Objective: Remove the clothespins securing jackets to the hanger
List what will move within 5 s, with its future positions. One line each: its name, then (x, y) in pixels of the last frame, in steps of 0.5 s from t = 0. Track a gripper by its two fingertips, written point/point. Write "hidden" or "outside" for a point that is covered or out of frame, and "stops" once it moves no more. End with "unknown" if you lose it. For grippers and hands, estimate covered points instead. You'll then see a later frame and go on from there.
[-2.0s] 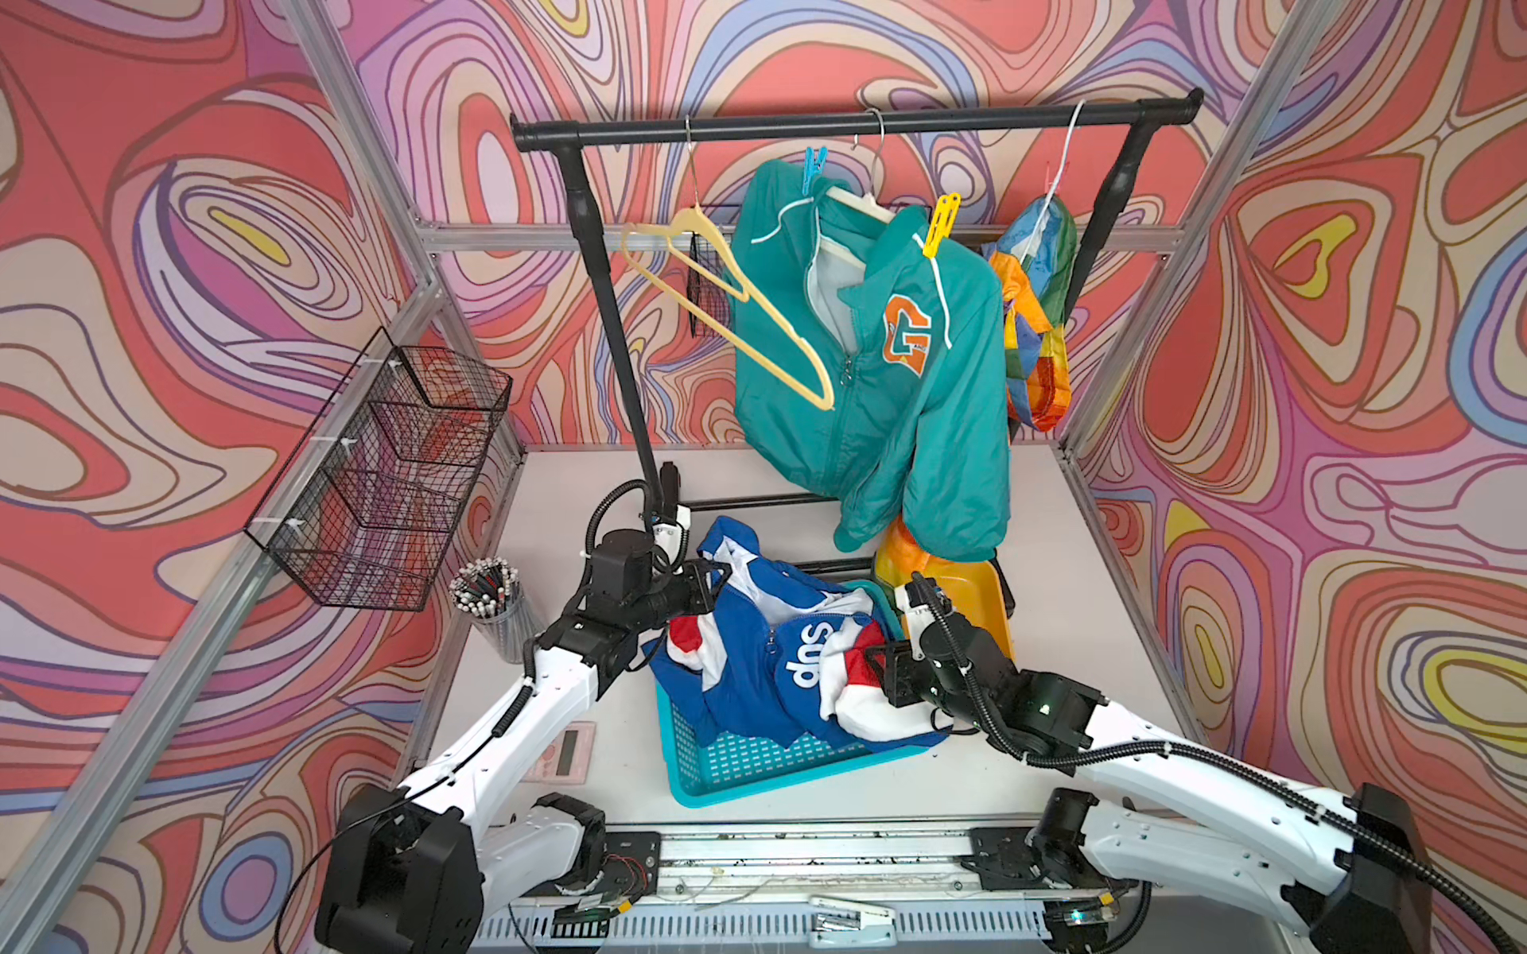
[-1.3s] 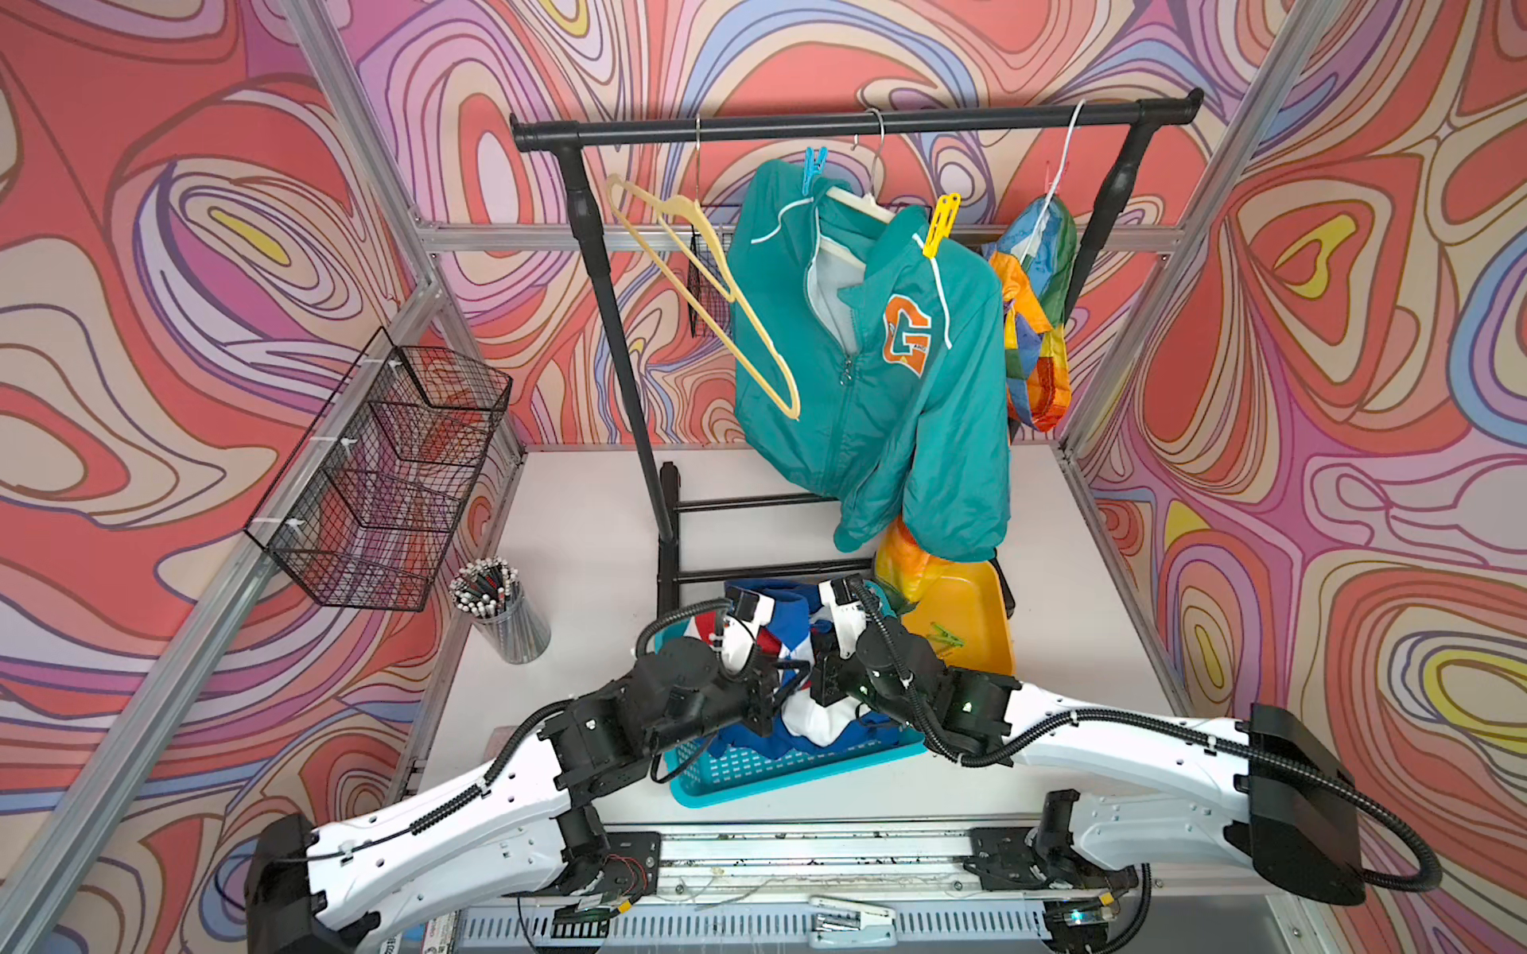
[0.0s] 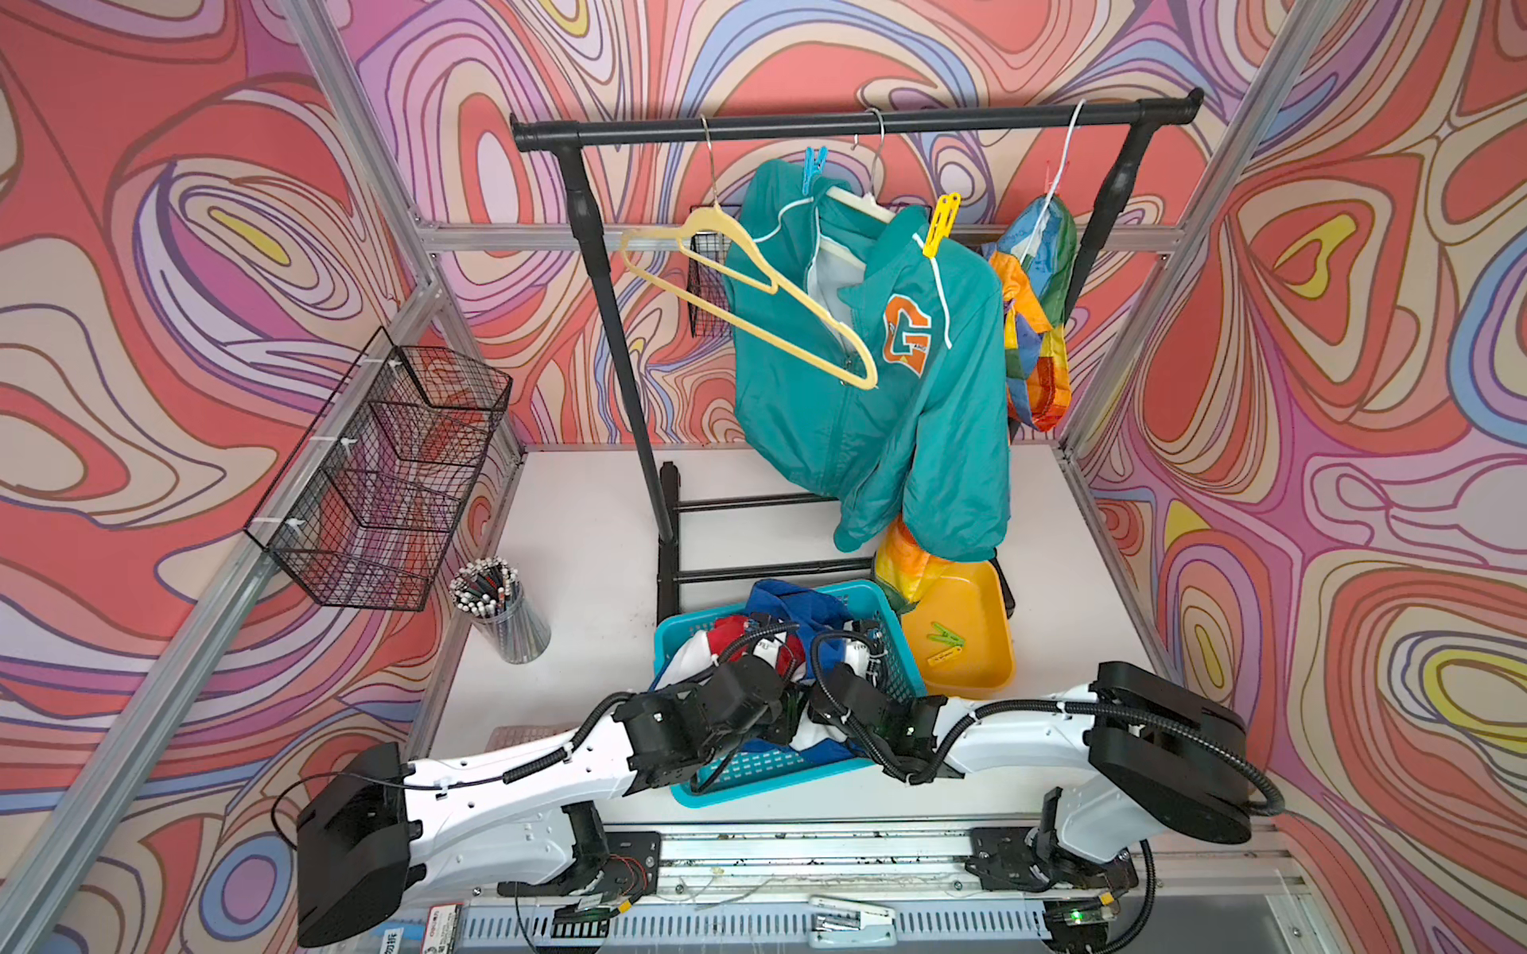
turquoise plastic basket: (787, 694) (785, 692) (783, 692) (781, 692) (776, 682) (769, 667) (767, 661) (770, 661) (771, 661) (773, 661) (796, 663)
robot's left gripper: (784, 684)/(810, 691) (762, 666)/(802, 681) (711, 629)/(761, 636) (760, 709)/(780, 710) (746, 695)/(767, 696) (740, 667)/(763, 671) (749, 680)/(780, 686) (732, 666)/(778, 673) (638, 675)/(703, 670) (633, 684)/(690, 673) (678, 672)/(697, 670)
robot's right gripper: (820, 677)/(820, 677) (827, 675)/(827, 675) (828, 672)/(828, 672) (839, 658)/(844, 658) (848, 651)/(868, 652) (845, 657)/(867, 659) (872, 664)/(890, 667) (882, 666)/(899, 668) (881, 631)/(910, 630) (888, 574)/(926, 567) (936, 550)/(981, 540)

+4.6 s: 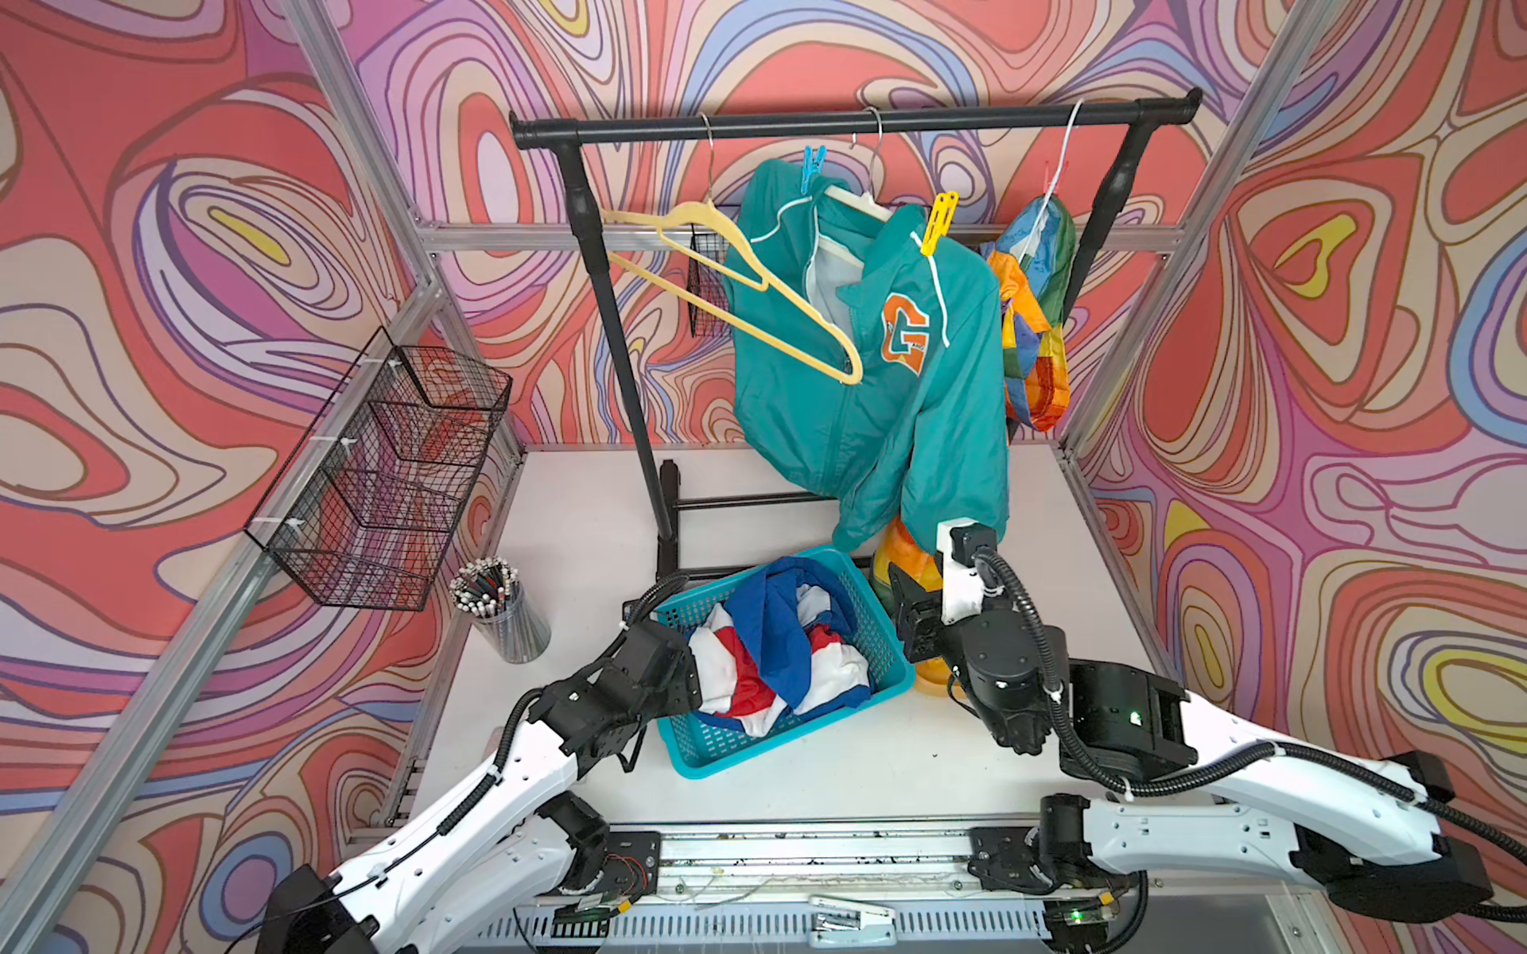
blue, red and white jacket: (775, 644) (799, 653) (809, 680) (794, 637) stops
turquoise plastic basket: (773, 661) (802, 663) (809, 680) (797, 642) stops
robot's left gripper: (644, 681)/(694, 672) (681, 669)/(697, 667) (688, 659)/(699, 658) (677, 631)/(688, 629) (677, 620)/(694, 617) (644, 603)/(694, 594) (647, 610)/(699, 602) (674, 619)/(726, 619) stops
robot's right gripper: (892, 566)/(933, 557) (941, 548)/(988, 538) (955, 523)/(1007, 511) (950, 506)/(1007, 492) (967, 412)/(1031, 402) (964, 348)/(1027, 336) (975, 307)/(1037, 296) (949, 308)/(994, 296) (938, 307)/(967, 299) (939, 304)/(959, 298) (940, 300)/(941, 300)

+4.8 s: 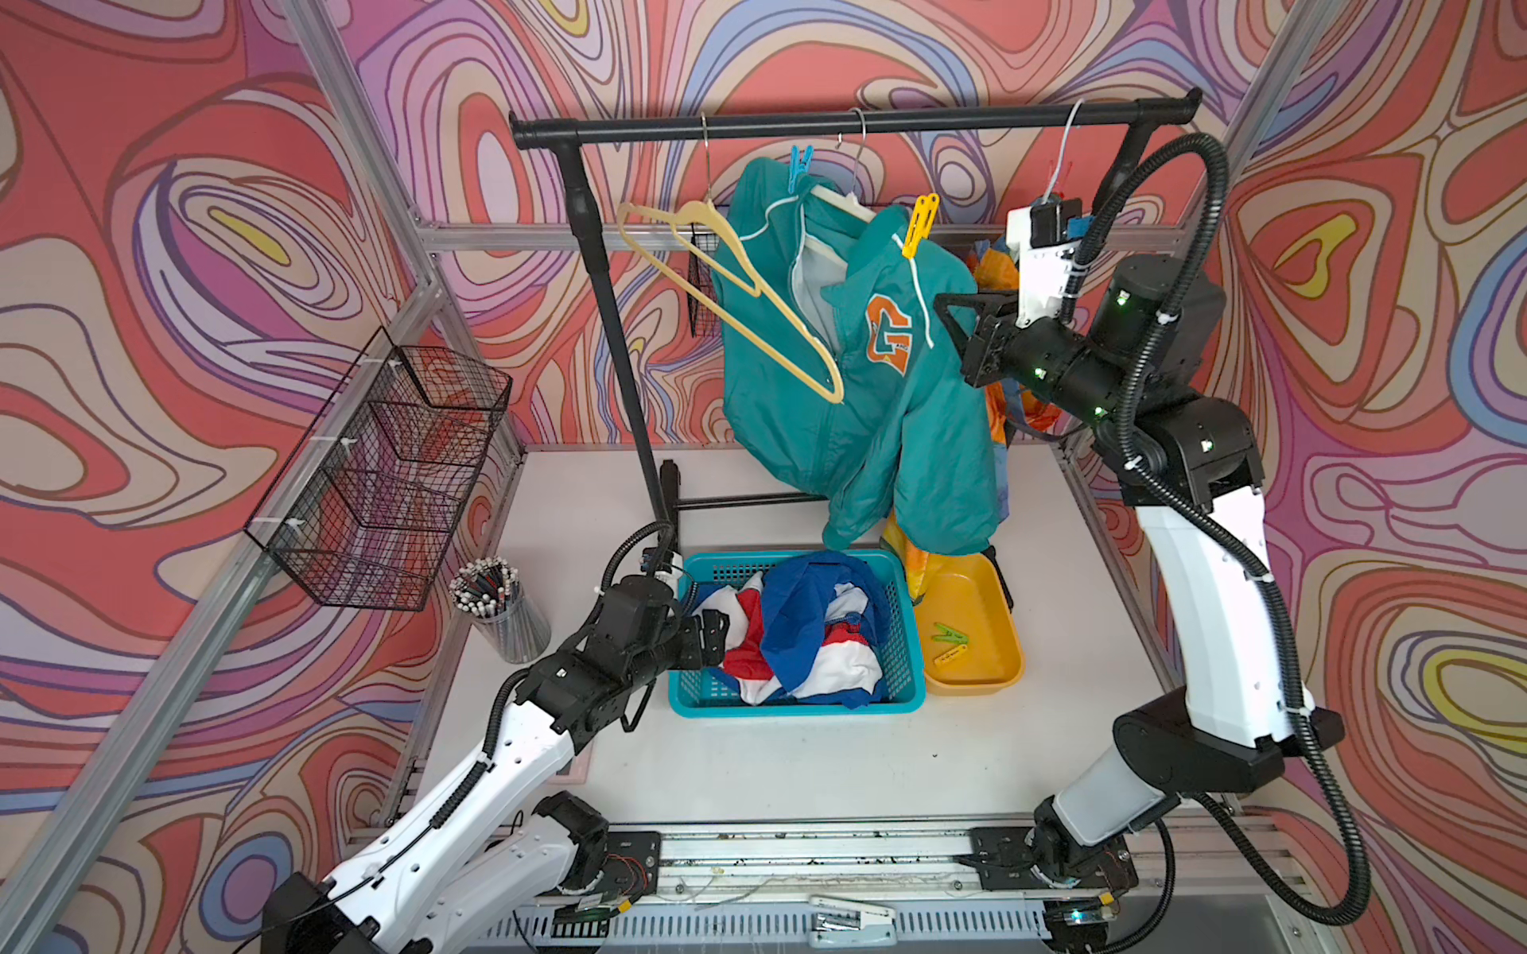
robot's right gripper: (939, 300)/(945, 299) (945, 301)/(946, 301) (936, 267)/(936, 267) (936, 291)/(936, 291) (936, 314)/(951, 310) (923, 328)/(953, 318) (943, 343)/(983, 328) (962, 315)/(1012, 295) (967, 299)/(1025, 278) (967, 297)/(1010, 281) (944, 308)/(960, 301)

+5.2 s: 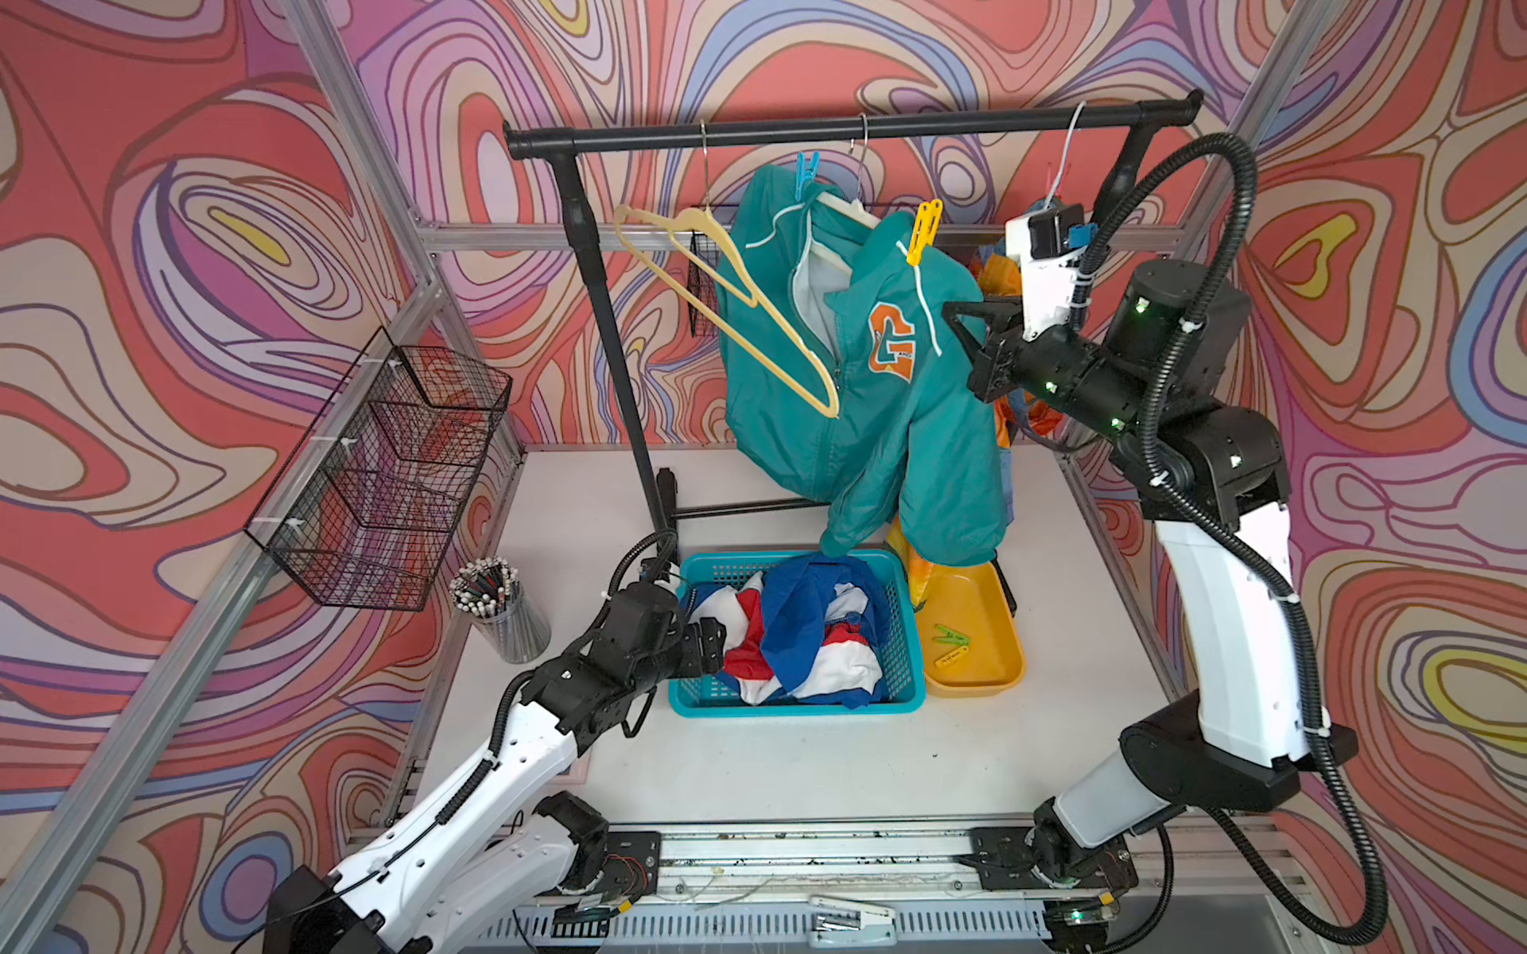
white hanger: (856, 227) (848, 227) (840, 227) (827, 230) (850, 233) (842, 231) (828, 231) (825, 231) (816, 222) (818, 217) (847, 234)
yellow clothespin: (923, 231) (911, 217) (900, 203) (887, 218) (910, 238) (904, 238) (883, 246) (885, 234) (878, 196) (883, 174) (909, 207)
blue clothespin: (806, 174) (798, 184) (790, 193) (781, 190) (811, 178) (797, 174) (785, 169) (783, 184) (763, 188) (766, 193) (797, 203)
robot's right gripper: (947, 308)/(947, 308) (931, 299)/(932, 299) (934, 254)/(934, 253) (918, 280)/(918, 279) (925, 336)/(935, 332) (911, 339)/(928, 332) (900, 343)/(901, 342) (912, 328)/(914, 327) (925, 279)/(927, 279) (942, 249)/(943, 249) (954, 293)/(956, 292)

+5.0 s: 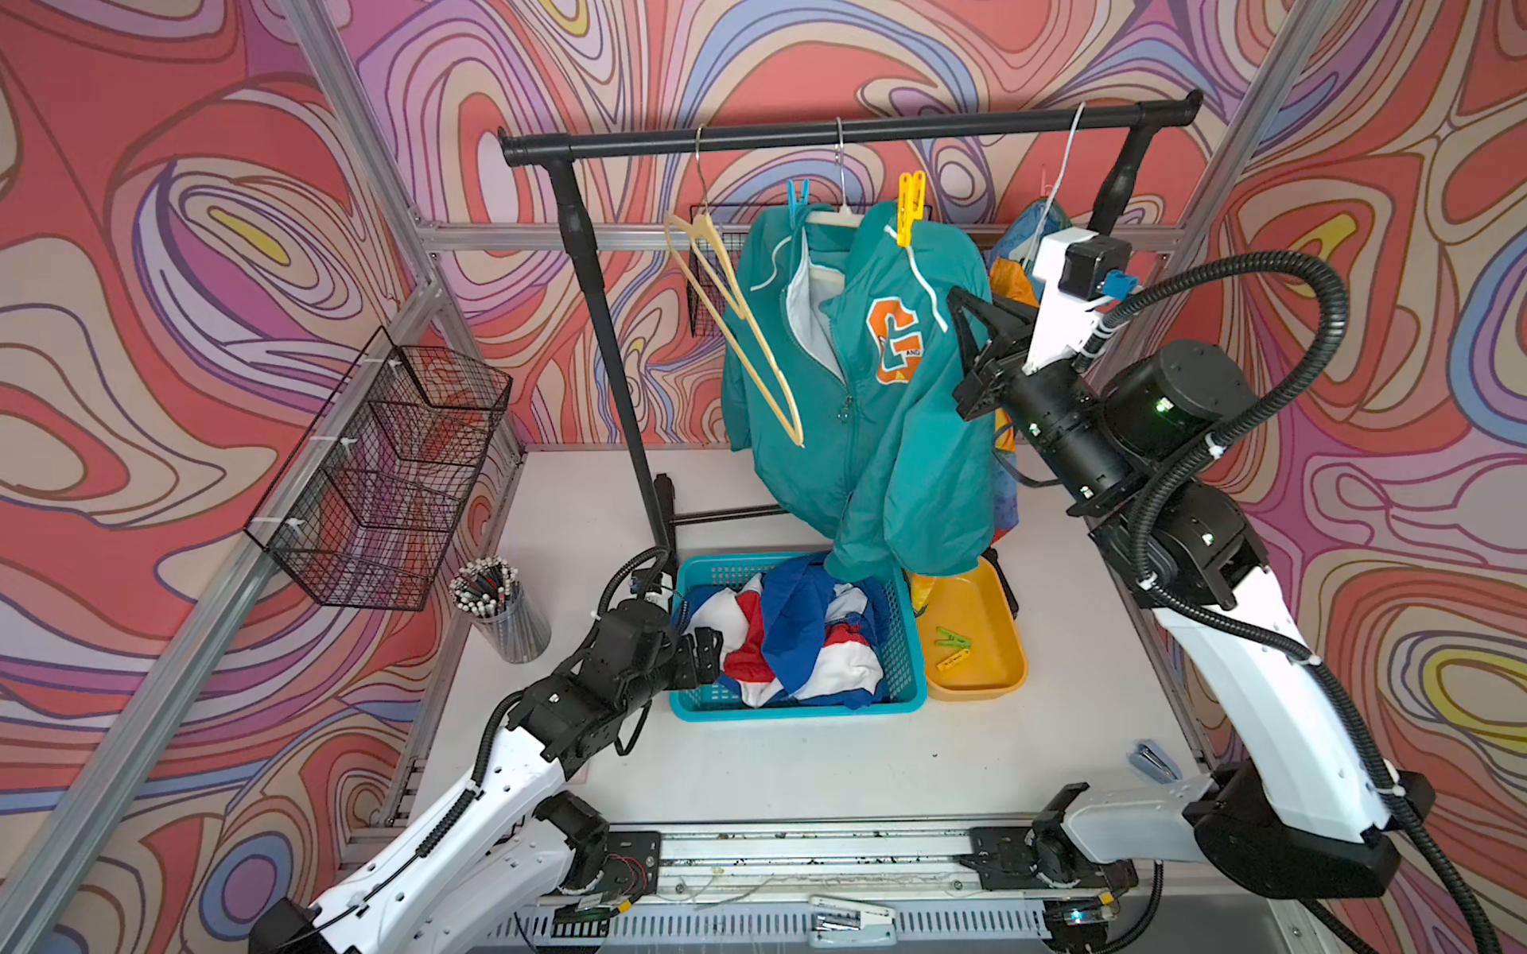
teal jacket with orange G: (868, 389) (870, 382) (872, 375) (869, 372) (854, 370) (845, 369) (841, 368) (861, 365) (887, 363) (926, 396) (928, 493)
white hanger: (847, 234) (854, 232) (861, 230) (860, 231) (841, 231) (819, 227) (797, 219) (818, 210) (850, 202) (895, 227) (885, 348)
yellow clothespin: (909, 207) (922, 216) (935, 225) (934, 233) (912, 239) (888, 227) (864, 203) (889, 182) (925, 161) (982, 187) (955, 311)
blue clothespin: (797, 203) (802, 194) (807, 185) (807, 179) (787, 176) (764, 175) (742, 176) (762, 174) (793, 170) (830, 189) (826, 324)
robot's right gripper: (954, 292)/(956, 292) (936, 353)/(949, 348) (936, 337)/(989, 318) (932, 325)/(976, 306) (908, 322)/(926, 314) (902, 327)/(903, 327) (891, 298)/(892, 298) (923, 242)/(924, 242) (960, 234)/(961, 234) (1040, 274)/(1041, 274) (997, 392)/(998, 392)

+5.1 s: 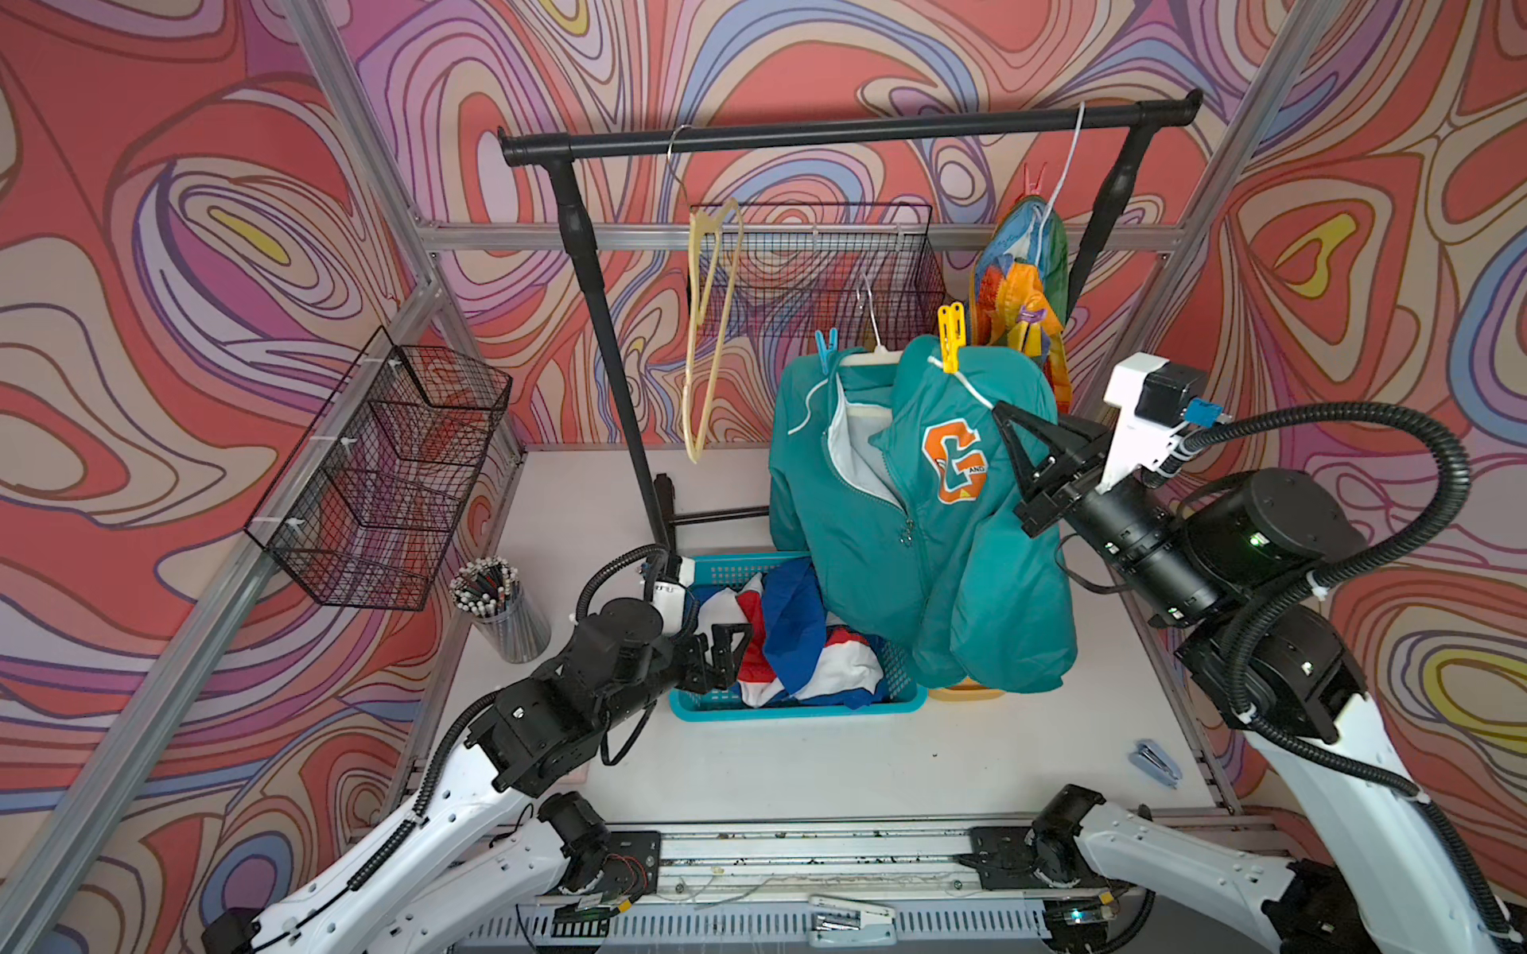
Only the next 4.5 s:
teal jacket with orange G: (928, 513) (956, 547) (967, 561) (973, 571) (967, 580) (911, 581) (856, 586) (836, 611) (829, 631) (826, 639)
white hanger: (883, 372) (913, 408) (922, 425) (925, 436) (913, 450) (838, 473) (767, 507) (763, 529) (768, 549) (759, 563)
yellow clothespin: (950, 336) (1003, 376) (1020, 396) (1027, 410) (1018, 422) (934, 428) (834, 454) (820, 487) (817, 517) (802, 535)
blue clothespin: (825, 351) (841, 380) (844, 396) (843, 408) (825, 424) (745, 461) (694, 512) (701, 527) (714, 541) (709, 552)
robot's left gripper: (700, 621)/(751, 629) (712, 559)/(776, 578) (758, 503)/(816, 525) (810, 488)/(830, 499) (804, 496)/(806, 498) (749, 535)/(751, 536) (718, 568)/(720, 569) (686, 566)/(722, 579) (658, 563)/(712, 575) (684, 554)/(724, 542)
robot's right gripper: (999, 405)/(1000, 404) (1059, 451)/(1060, 450) (1062, 488)/(1062, 487) (1064, 499)/(1064, 498) (1088, 494)/(1089, 493) (984, 476)/(984, 475) (896, 480)/(897, 480) (876, 518)/(877, 517) (876, 546)/(876, 546) (856, 573)/(856, 572)

